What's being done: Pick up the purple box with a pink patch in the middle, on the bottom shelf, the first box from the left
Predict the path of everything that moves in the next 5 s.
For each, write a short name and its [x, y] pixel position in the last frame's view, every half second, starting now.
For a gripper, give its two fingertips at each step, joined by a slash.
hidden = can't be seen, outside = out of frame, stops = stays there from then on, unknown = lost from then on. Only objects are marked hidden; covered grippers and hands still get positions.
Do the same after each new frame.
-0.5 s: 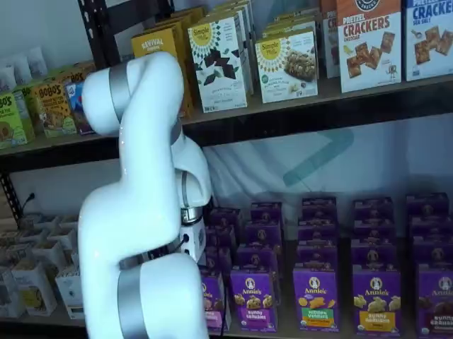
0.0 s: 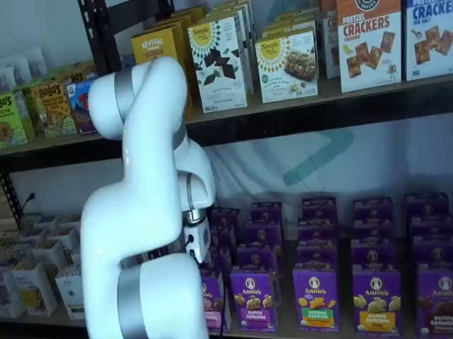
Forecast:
gripper: [199, 281]/[208, 261] [201, 280]/[209, 259] [204, 280]/[212, 259] [205, 280]/[213, 260] [203, 284]/[210, 264] [203, 289]/[210, 269] [204, 291]/[211, 271] [206, 292]/[213, 272] [206, 293]/[213, 273] [207, 292]/[212, 277] [207, 293]/[213, 278]

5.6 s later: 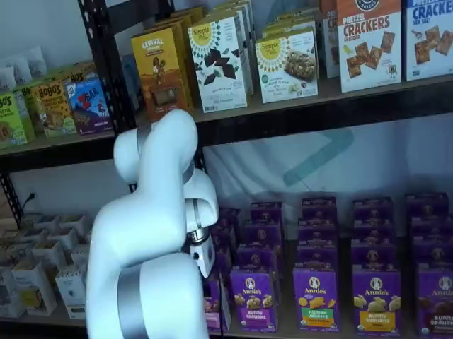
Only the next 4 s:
purple box with pink patch: [206, 302] [206, 303] [205, 304] [204, 306] [202, 310] [201, 315] [207, 316] [214, 309] [216, 299]
gripper: [207, 291]/[212, 280] [207, 292]/[212, 280] [208, 291]/[211, 282] [206, 292]/[209, 283] [204, 294]/[207, 287] [203, 298]/[206, 290] [210, 300]/[212, 291] [216, 292]/[219, 283] [217, 281]/[219, 272]

